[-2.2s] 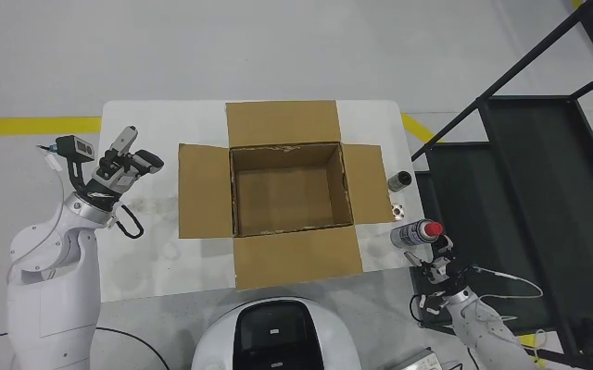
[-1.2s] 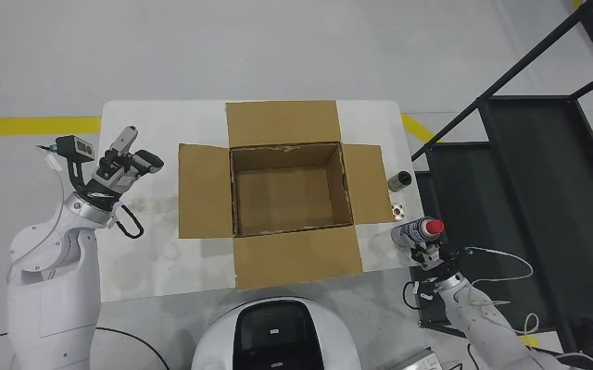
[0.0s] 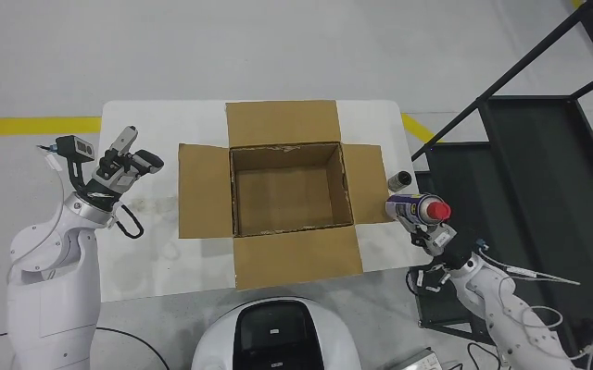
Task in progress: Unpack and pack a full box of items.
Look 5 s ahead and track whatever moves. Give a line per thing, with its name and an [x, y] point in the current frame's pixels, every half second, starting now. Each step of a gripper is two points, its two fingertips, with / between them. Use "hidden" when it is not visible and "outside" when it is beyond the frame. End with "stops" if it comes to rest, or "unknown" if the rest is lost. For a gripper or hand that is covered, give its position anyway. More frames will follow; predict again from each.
blue spray can with red cap: [417, 209] [387, 208] [357, 208] [331, 208] [307, 209] [283, 211] [278, 216] [279, 222] stops
robot's right gripper: [396, 215]/[414, 197] [381, 211]/[399, 191] [362, 210]/[380, 187] [304, 217]/[313, 191] [293, 212]/[303, 181] [292, 250]/[309, 187] [311, 284]/[326, 214] stops

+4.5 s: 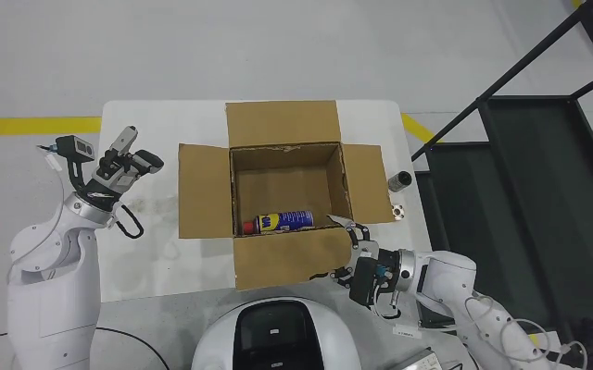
robot's right gripper: [311, 284]/[326, 214] [311, 284]/[326, 214] [311, 284]/[326, 214] [311, 284]/[326, 214] [311, 284]/[326, 214] [316, 273]/[335, 206] [373, 233]/[406, 189] [377, 231]/[411, 189] [397, 230]/[432, 195] [384, 233]/[413, 202] [381, 227]/[410, 201]

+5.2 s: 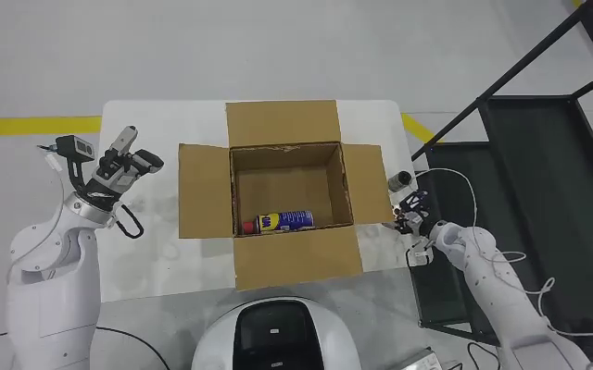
round metal flange: [396, 212] [398, 209] [411, 199] [395, 189] [379, 189] [347, 181] [307, 188] hidden hidden hidden [295, 191]
robot's right gripper: [380, 225]/[409, 201] [389, 211]/[400, 203] [406, 203]/[418, 194] [370, 199]/[380, 184] [370, 199]/[380, 184] [335, 193]/[342, 175] [300, 199]/[303, 182] [295, 197]/[297, 181] stops

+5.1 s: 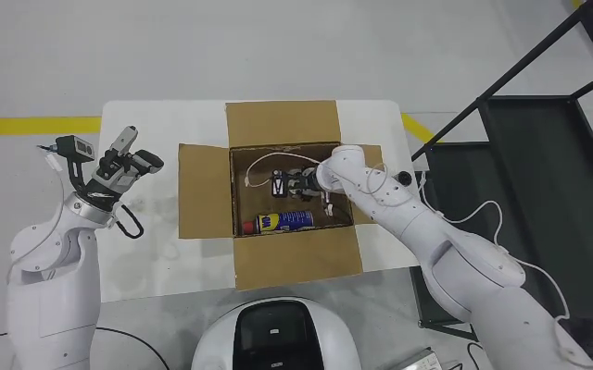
gray metal tube: [399, 181] hidden hidden hidden [399, 181] [399, 181] [399, 181] [399, 181] [402, 177] [403, 159] [370, 157]
robot's right gripper: [294, 201]/[294, 177] [288, 213]/[286, 162] [336, 206]/[354, 150] [378, 205]/[403, 156] [378, 205]/[403, 155] [402, 185]/[433, 161] [393, 185]/[424, 167] [386, 188]/[416, 173] [391, 180]/[400, 175] [404, 158]/[413, 152] [356, 167]/[363, 153]

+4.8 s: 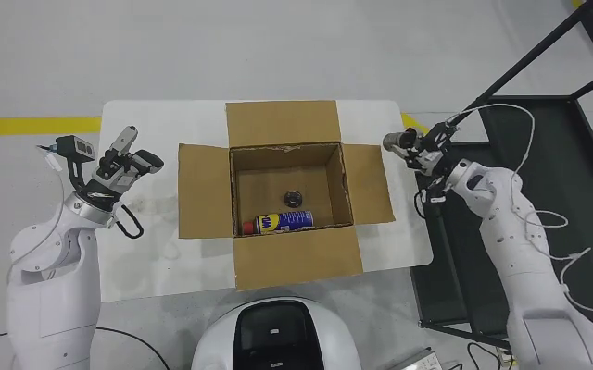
gray metal tube: [399, 141] [339, 174] [330, 176] [303, 181] [291, 182] [282, 183] [282, 185] stops
robot's left gripper: [158, 151]/[131, 128] [158, 151]/[131, 128] [158, 151]/[131, 128] [158, 151]/[131, 128] [158, 151]/[131, 128] [158, 151]/[131, 128] [158, 151]/[131, 128] [158, 151]/[131, 128] [158, 151]/[131, 128] [160, 153]/[135, 131] [175, 177]/[169, 161]
robot's right gripper: [390, 147]/[399, 137] [329, 186]/[335, 171] [329, 186]/[335, 170] [289, 197]/[292, 181] [275, 194]/[278, 181] [274, 197]/[277, 184] [273, 211]/[279, 174] [267, 214]/[268, 162] [281, 224]/[284, 168] [284, 222]/[288, 167] [335, 214]/[336, 169]

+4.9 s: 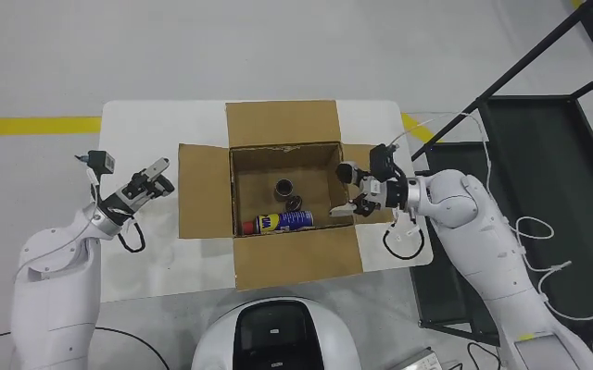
robot's left gripper: [172, 177]/[165, 161] [177, 176]/[170, 161] [200, 175]/[199, 159] [231, 174]/[230, 161] [252, 180]/[262, 169] [248, 180]/[260, 170] [240, 174]/[248, 163] [217, 165]/[213, 149] [217, 165]/[213, 149] [217, 165]/[213, 149] [214, 149]/[215, 130]
robot's right gripper: [332, 217]/[335, 170] [334, 215]/[336, 169] [399, 177]/[395, 160] [406, 171]/[404, 173] [387, 178]/[387, 185] [371, 187]/[362, 176] [338, 214]/[331, 191] [329, 213]/[323, 191] [316, 213]/[315, 192] [295, 216]/[304, 198] [346, 230]/[343, 217]

